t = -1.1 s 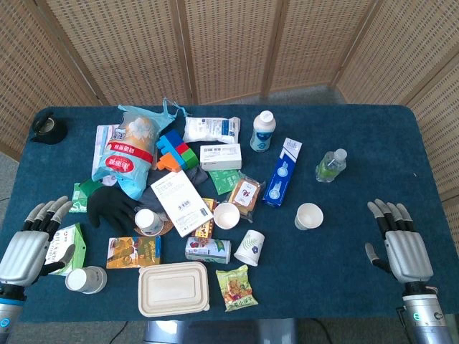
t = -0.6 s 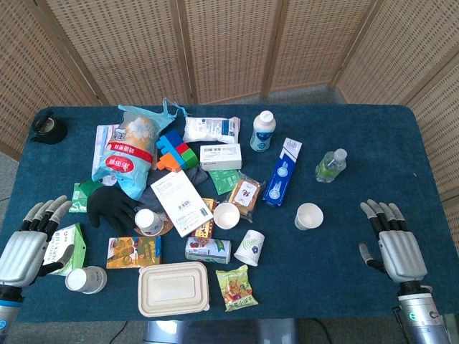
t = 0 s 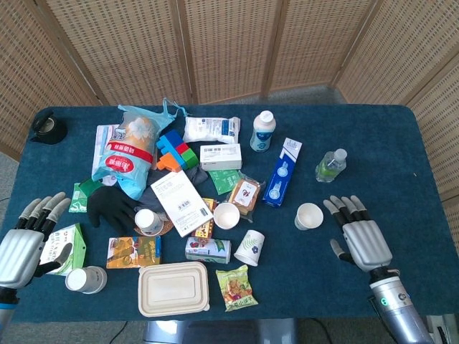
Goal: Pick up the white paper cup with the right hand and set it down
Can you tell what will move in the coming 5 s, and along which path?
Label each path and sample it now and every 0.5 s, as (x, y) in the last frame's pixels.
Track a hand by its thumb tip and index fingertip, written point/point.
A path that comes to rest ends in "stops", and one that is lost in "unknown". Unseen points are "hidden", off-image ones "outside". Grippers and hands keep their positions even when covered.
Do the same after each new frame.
white paper cup: (308, 216) (308, 216) (308, 216) (308, 216) (308, 216) (308, 216) (305, 216) (304, 212) (311, 210) (317, 211) (317, 211)
right hand: (333, 242)/(326, 202) (310, 239)/(298, 202) (303, 236)/(290, 201) (305, 234)/(293, 201) (304, 231)/(291, 199) (302, 227)/(294, 209) (299, 223)/(293, 206) (302, 216)/(296, 199) (313, 217)/(307, 193) (321, 225)/(316, 191) (322, 226)/(314, 191)

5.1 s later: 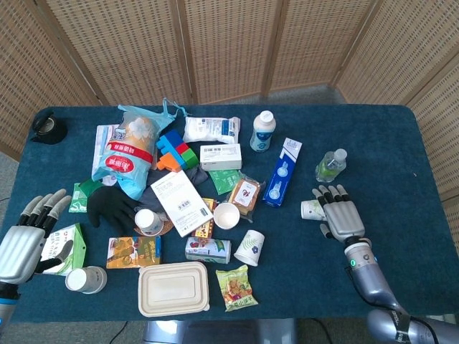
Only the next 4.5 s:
white paper cup: (317, 211) (317, 211) (318, 211) (320, 211) (308, 210) (305, 210) (305, 217) (310, 216) stops
left hand: (71, 242)/(70, 197) (70, 242)/(69, 197) (68, 242)/(67, 197) (67, 242)/(66, 198) (68, 242)/(67, 198) (66, 244)/(65, 198) (67, 244)/(67, 199) (66, 244)/(65, 199) (63, 246)/(61, 202) (63, 249)/(61, 206)
right hand: (322, 226)/(314, 191) (316, 227)/(307, 195) (312, 226)/(306, 196) (311, 222)/(309, 199) (304, 219)/(300, 197) (311, 221)/(298, 194) (313, 228)/(298, 200) (313, 219)/(306, 191) (328, 209)/(324, 177) (357, 208)/(356, 174)

